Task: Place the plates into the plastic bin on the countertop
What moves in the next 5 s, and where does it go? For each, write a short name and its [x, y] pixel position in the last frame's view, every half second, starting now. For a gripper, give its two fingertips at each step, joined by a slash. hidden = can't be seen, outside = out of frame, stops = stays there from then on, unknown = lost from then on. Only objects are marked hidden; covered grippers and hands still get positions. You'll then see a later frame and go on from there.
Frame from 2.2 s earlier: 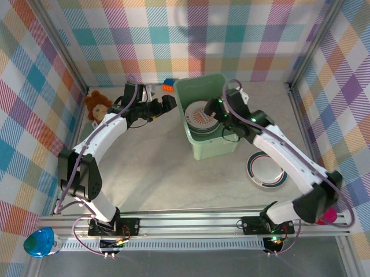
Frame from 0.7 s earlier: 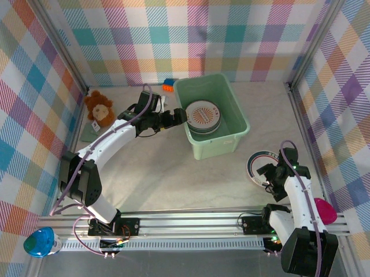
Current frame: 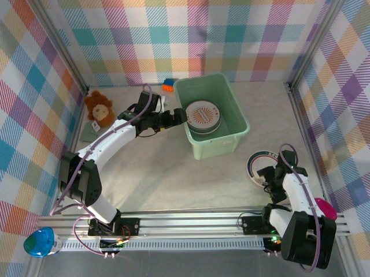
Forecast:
white plate with teal rim: [267, 169] [267, 169] [265, 169] [264, 170] [264, 172] [264, 173] [265, 173] [266, 173] [265, 161] [265, 156] [267, 156]
robot's right gripper: [261, 177]/[271, 196] [263, 181]/[271, 197] [264, 182]/[271, 196] [264, 182]/[270, 197] [267, 186]/[270, 196] [268, 182]/[270, 196] [269, 186]/[270, 197] [269, 188]/[270, 195] [271, 168]/[271, 172] [267, 164]/[267, 173] [263, 160]/[263, 171]

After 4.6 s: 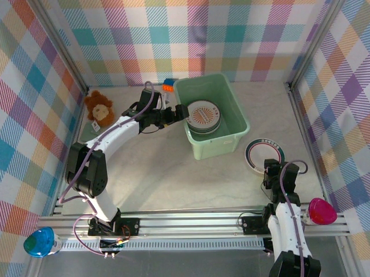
white plate with teal rim: [265, 156] [268, 156] [268, 156] [268, 156] [268, 155] [268, 154] [268, 153] [269, 148] [275, 133] [278, 109] [240, 89]
robot's left gripper: [173, 121]/[188, 114] [172, 120]/[186, 113] [173, 121]/[187, 114] [173, 123]/[187, 115] [174, 123]/[188, 115] [174, 123]/[188, 115] [174, 123]/[188, 115] [174, 122]/[188, 114] [173, 120]/[187, 113] [174, 116]/[188, 109] [171, 108]/[186, 101]
robot's right gripper: [266, 162]/[266, 172] [263, 160]/[263, 171] [263, 164]/[262, 175] [263, 167]/[262, 178] [262, 167]/[262, 178] [269, 160]/[269, 170] [268, 164]/[268, 170] [273, 160]/[273, 161] [273, 162]/[273, 162] [286, 128]/[286, 128] [245, 93]/[245, 93]

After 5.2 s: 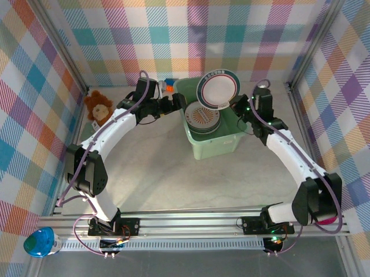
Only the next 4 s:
white plate with teal rim: [218, 89] [205, 101] [202, 113] stops
robot's left gripper: [168, 110]/[184, 103] [158, 108]/[174, 100] [155, 109]/[171, 102] [154, 112]/[170, 104] [152, 114]/[168, 107] [129, 117]/[150, 113] [118, 145]/[138, 144] [115, 141]/[134, 138] [115, 139]/[135, 137]
robot's right gripper: [232, 100]/[233, 100] [216, 109]/[216, 109] [212, 119]/[212, 119] [203, 106]/[215, 121] [201, 109]/[216, 122] [220, 86]/[243, 91] [254, 152]/[273, 157] [243, 137]/[261, 137] [243, 134]/[262, 133]

